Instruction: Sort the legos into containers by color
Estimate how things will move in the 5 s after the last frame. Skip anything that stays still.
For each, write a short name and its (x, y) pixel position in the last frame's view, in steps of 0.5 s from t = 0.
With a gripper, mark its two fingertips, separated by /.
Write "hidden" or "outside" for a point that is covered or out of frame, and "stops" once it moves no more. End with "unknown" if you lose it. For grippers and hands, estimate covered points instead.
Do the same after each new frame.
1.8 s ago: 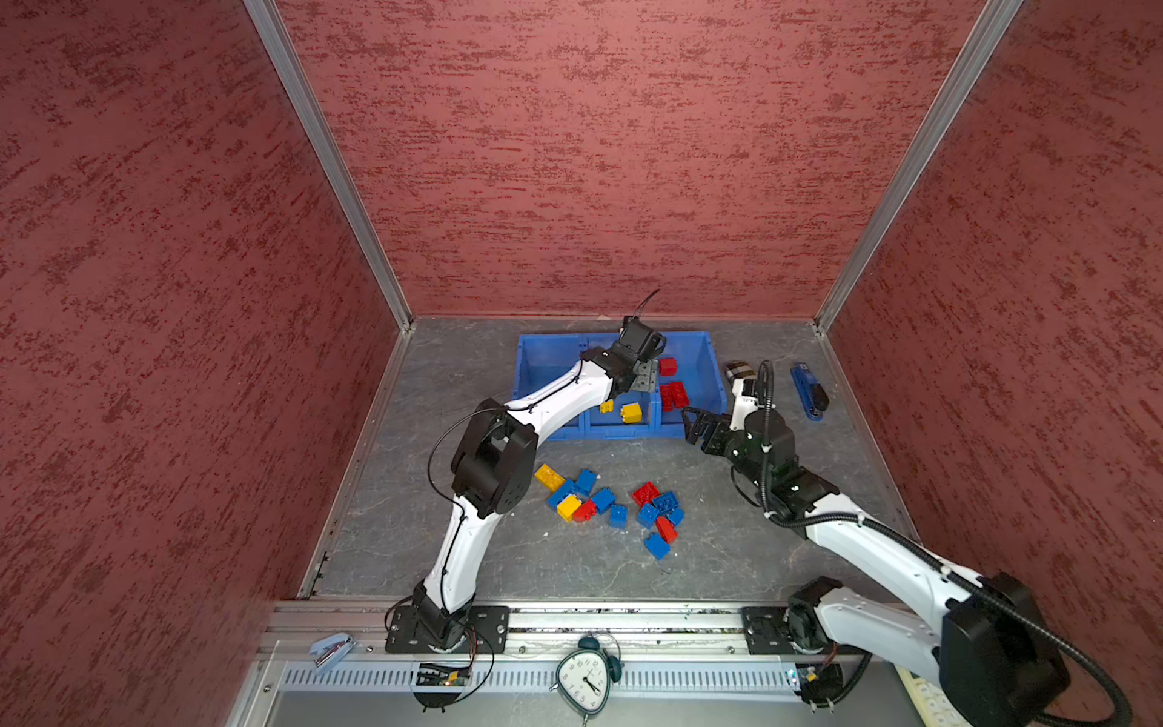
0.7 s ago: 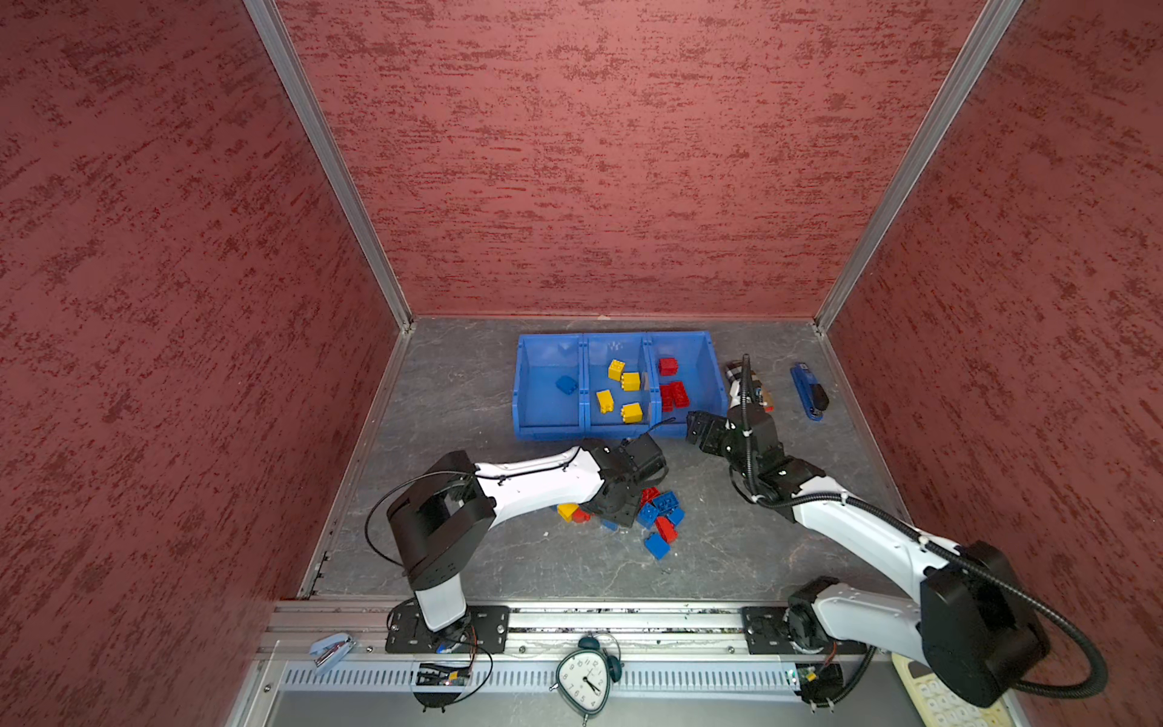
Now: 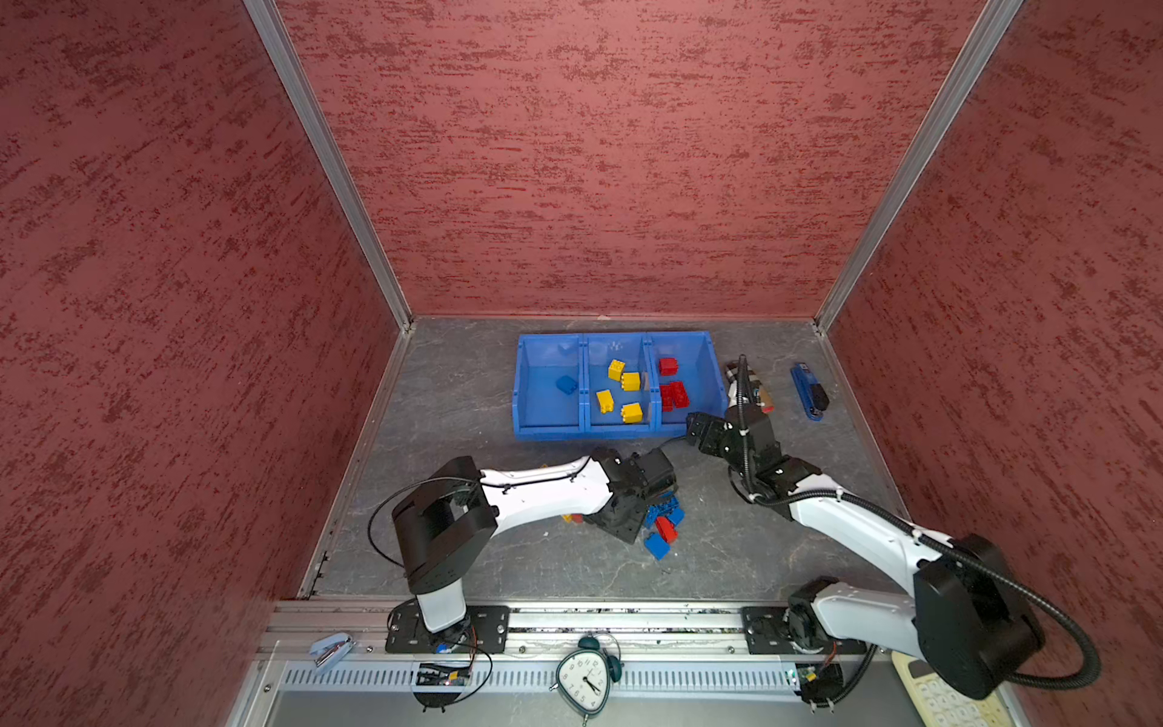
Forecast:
blue square lego brick: (649, 514) (647, 514) (647, 514) (647, 514) hidden hidden hidden hidden hidden hidden (534, 407)
robot's left gripper: (602, 518)/(628, 531) (607, 514)/(621, 521) (531, 397)/(546, 396) (539, 378)/(568, 380) (538, 387)/(586, 388) (495, 401)/(544, 390) (495, 404)/(543, 390) (493, 408)/(541, 394) (474, 423)/(520, 403) (452, 459)/(495, 431) (485, 467)/(530, 448)
robot's right gripper: (689, 416)/(730, 427) (688, 415)/(728, 425) (686, 398)/(725, 405) (681, 415)/(721, 417) (648, 459)/(684, 444) (631, 532)/(651, 501) (636, 530)/(647, 508) (638, 540)/(645, 522) (574, 428)/(582, 414) (538, 391)/(552, 378) (562, 404)/(595, 375)

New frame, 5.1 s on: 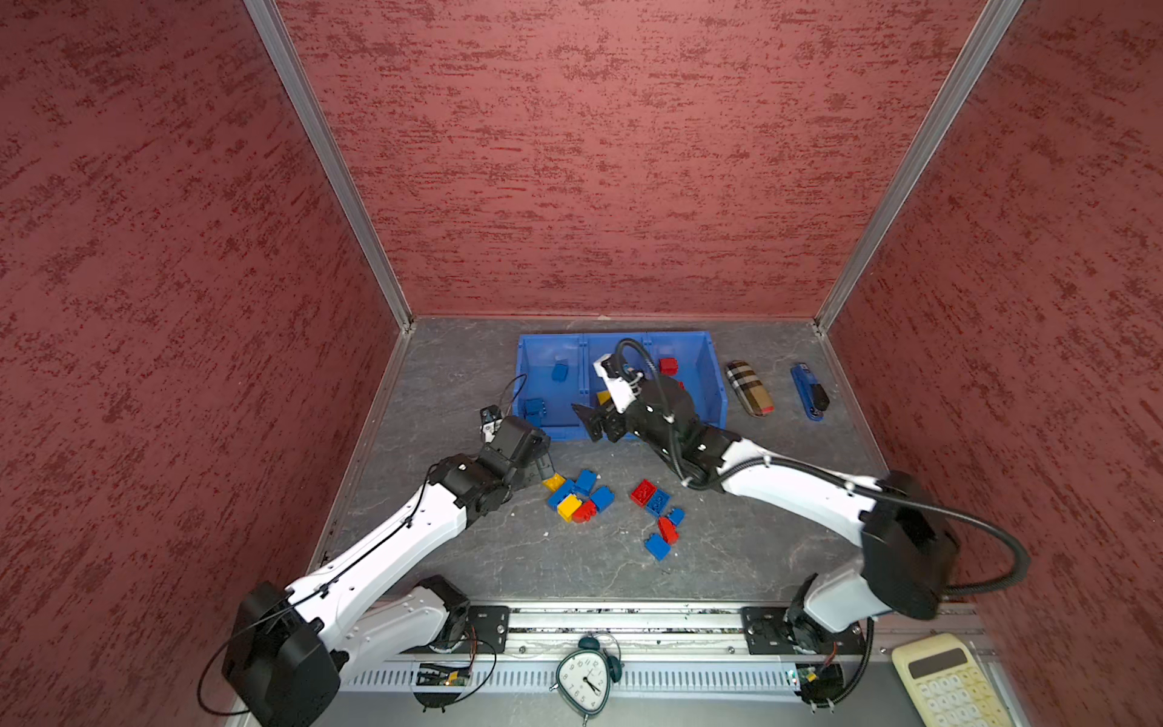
long yellow lego brick: (549, 478) hidden hidden hidden hidden (611, 391) hidden (611, 391) stops
robot's left gripper: (496, 472)/(541, 456) (532, 483)/(563, 470) (536, 490)/(556, 479) (543, 471)/(556, 464) (610, 372)/(624, 370) (609, 363)/(629, 364) (610, 374)/(656, 378) (498, 407)/(541, 384) (473, 423)/(512, 392) (493, 417)/(535, 393) (526, 426)/(569, 417)
robot's right gripper: (575, 403)/(612, 375) (648, 407)/(693, 399) (651, 402)/(698, 395) (662, 398)/(709, 394) (704, 396)/(746, 407) (717, 404)/(757, 417) (669, 436)/(708, 433) (629, 501)/(657, 470) (631, 500)/(644, 484) (629, 476)/(643, 460) (670, 378)/(690, 375)

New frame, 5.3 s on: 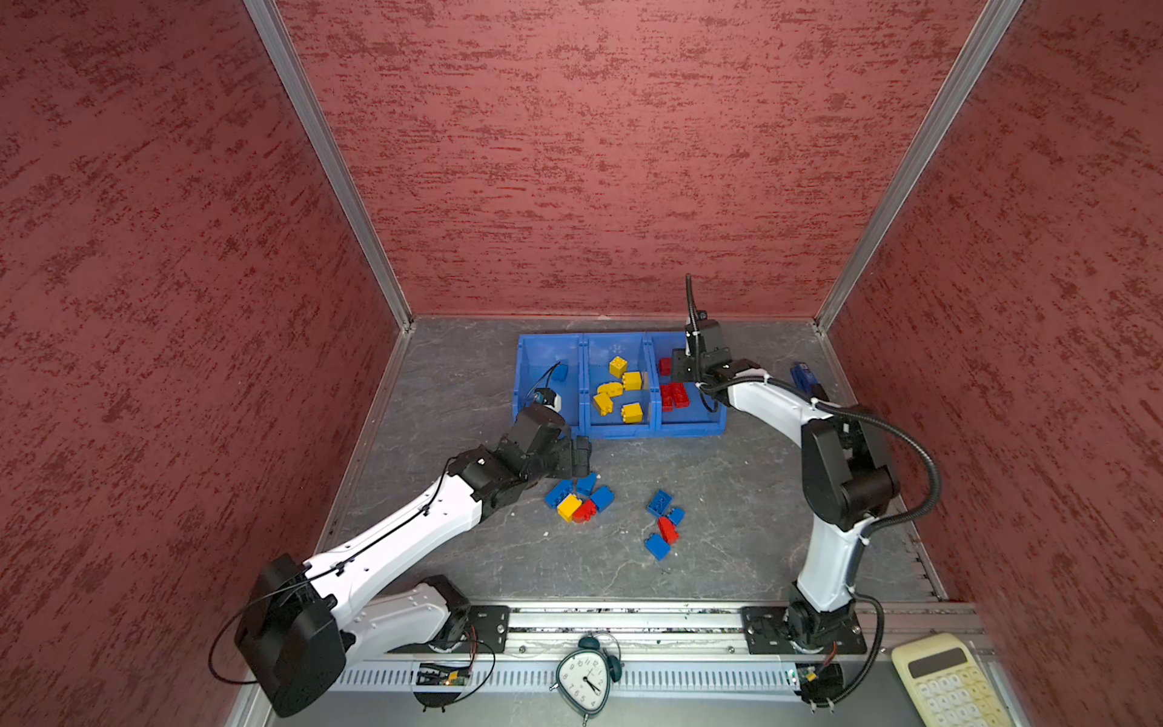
red square lego brick: (583, 511) hidden hidden (583, 511) hidden hidden hidden hidden hidden (683, 418) (683, 418)
robot's left gripper: (544, 446)/(589, 447) (562, 491)/(601, 507) (583, 504)/(602, 518) (586, 501)/(601, 513) (583, 515)/(597, 527) (592, 506)/(601, 513) (694, 397)/(704, 403) (698, 375)/(724, 384) (647, 389)/(690, 403) (601, 477)/(630, 490) (595, 492)/(618, 505)
robot's right gripper: (675, 359)/(695, 359) (666, 349)/(705, 352) (692, 360)/(734, 366) (699, 365)/(743, 372) (698, 366)/(741, 374) (703, 366)/(746, 374) (721, 375)/(762, 389) (741, 377)/(782, 397) (733, 384)/(774, 401) (716, 393)/(756, 408) (714, 394)/(754, 409)

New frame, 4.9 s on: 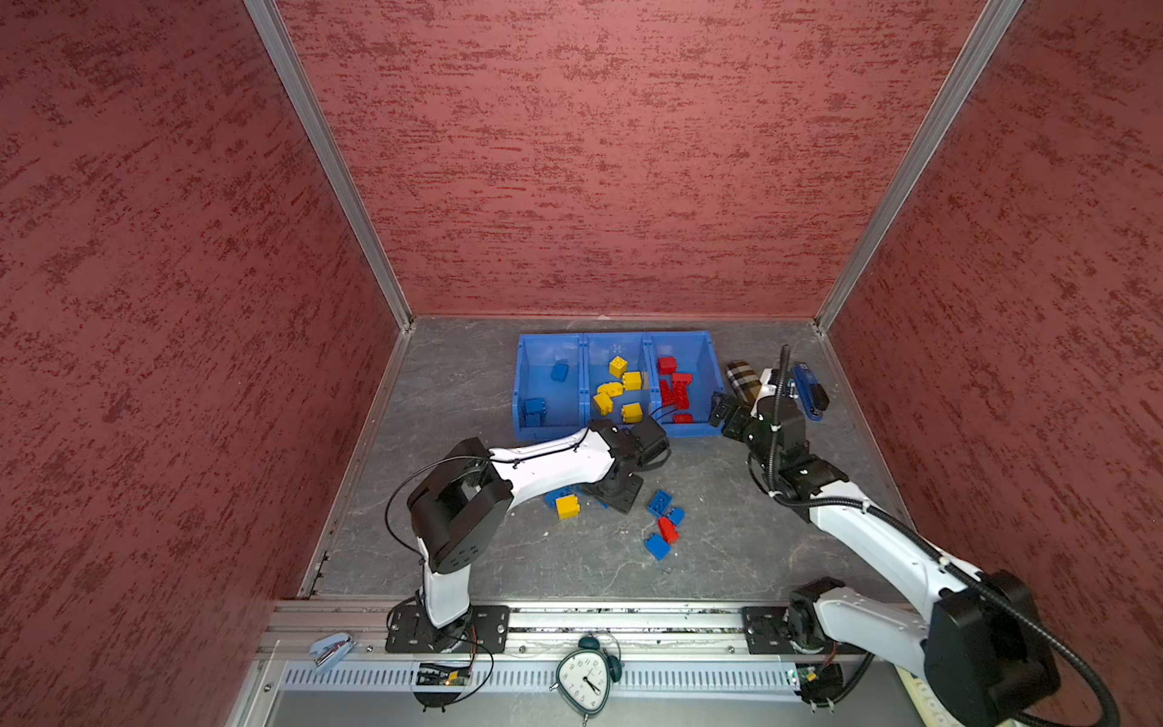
robot's left gripper: (599, 491)/(622, 503) (601, 496)/(619, 506) (602, 475)/(616, 481) (560, 398)/(574, 397) (548, 389)/(571, 385) (548, 387)/(591, 383) (573, 449)/(605, 465) (576, 481)/(596, 493) (578, 476)/(591, 483) (552, 391)/(566, 393) (547, 364)/(560, 365)
robot's right gripper: (714, 395)/(754, 409) (707, 394)/(746, 405) (668, 415)/(702, 405) (665, 401)/(700, 390) (677, 393)/(716, 386) (680, 390)/(720, 390) (682, 390)/(722, 391) (682, 392)/(722, 392) (682, 393)/(723, 393) (685, 390)/(725, 391) (693, 387)/(735, 389)

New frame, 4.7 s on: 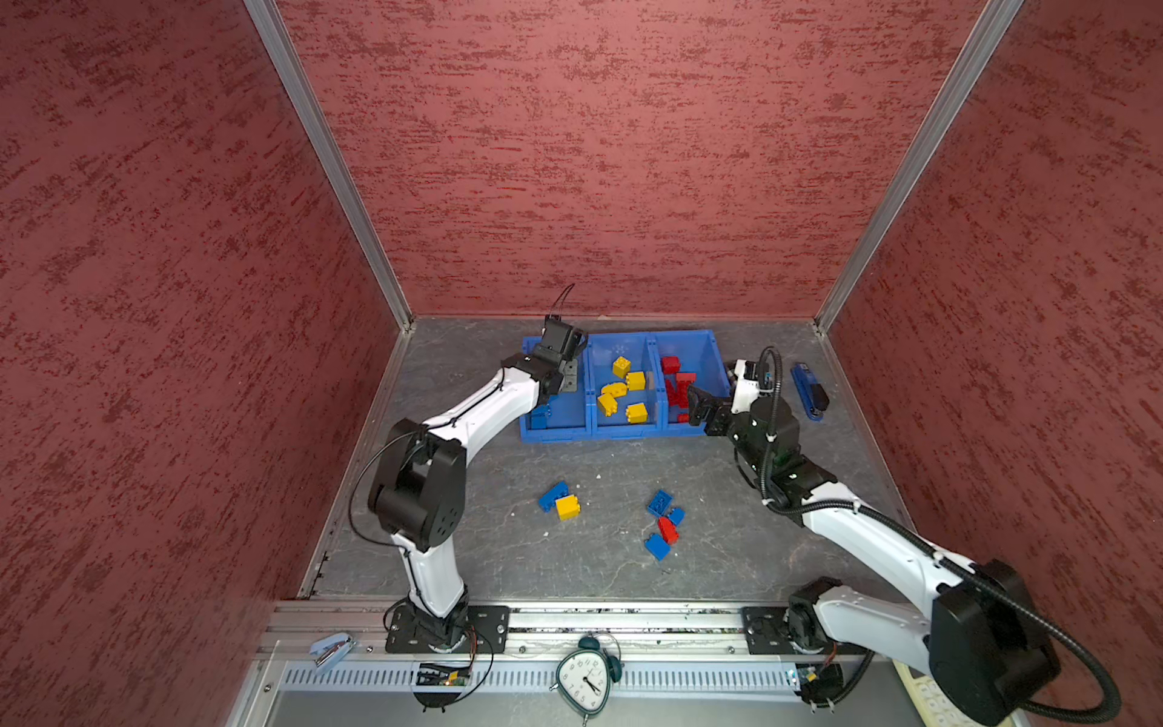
robot's left gripper: (547, 371)/(561, 371) (539, 361)/(559, 363) (551, 367)/(592, 374) (541, 452)/(586, 466) (545, 524)/(584, 522) (562, 511)/(589, 509) (568, 507)/(588, 507) (618, 416)/(637, 419) (615, 369)/(631, 374) (601, 339)/(627, 348) (603, 351)/(649, 363)
robot's right gripper: (688, 388)/(729, 390) (693, 388)/(736, 390) (693, 398)/(734, 400) (676, 428)/(714, 428) (665, 441)/(703, 439) (670, 432)/(708, 431) (669, 433)/(708, 431) (671, 426)/(709, 425) (675, 419)/(714, 419) (677, 417)/(716, 417) (662, 468)/(699, 471)

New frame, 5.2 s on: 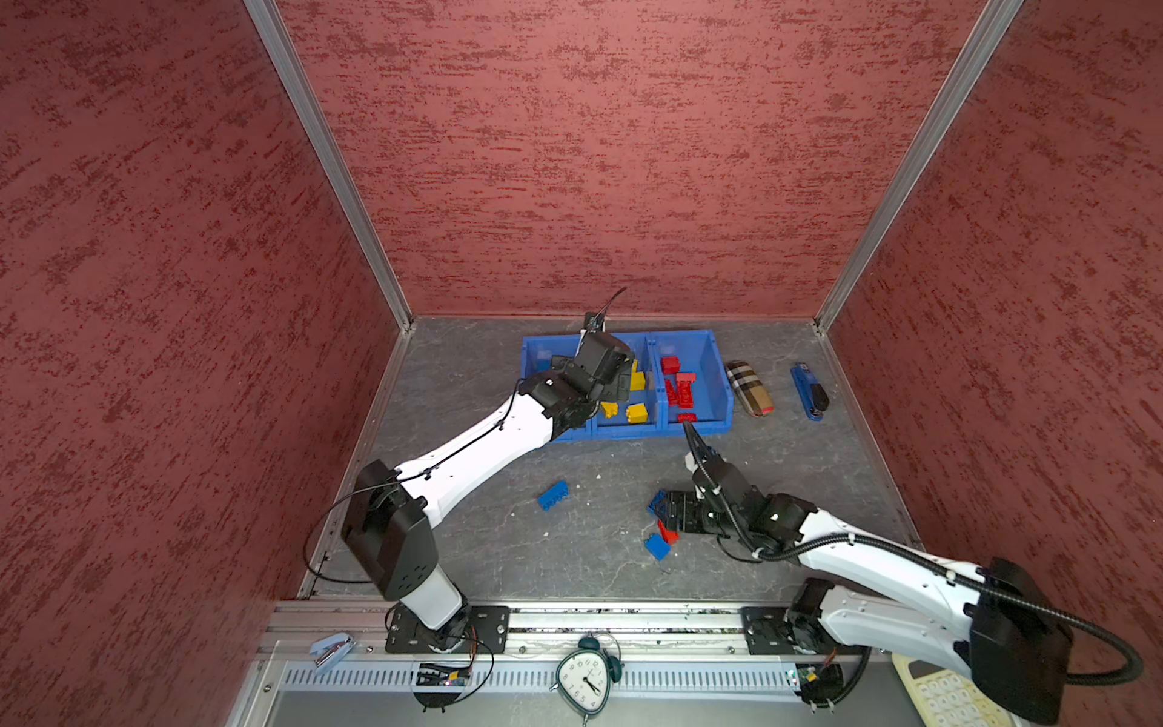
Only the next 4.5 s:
narrow red lego brick: (667, 529) hidden (661, 512) (685, 433) hidden (701, 393) stops
robot's left gripper: (571, 364)/(619, 370) (523, 378)/(571, 366) (524, 379)/(572, 367) (532, 368)/(581, 362) (538, 369)/(587, 366) (536, 370)/(585, 366) (534, 399)/(582, 398) (522, 487)/(566, 492) (539, 496)/(575, 502) (556, 502)/(572, 506)
robot's right gripper: (655, 509)/(689, 512) (653, 536)/(675, 533) (656, 519)/(668, 516) (682, 420)/(693, 421) (681, 359)/(691, 360) (697, 370)/(717, 370) (700, 355)/(745, 358) (722, 385)/(764, 396) stops

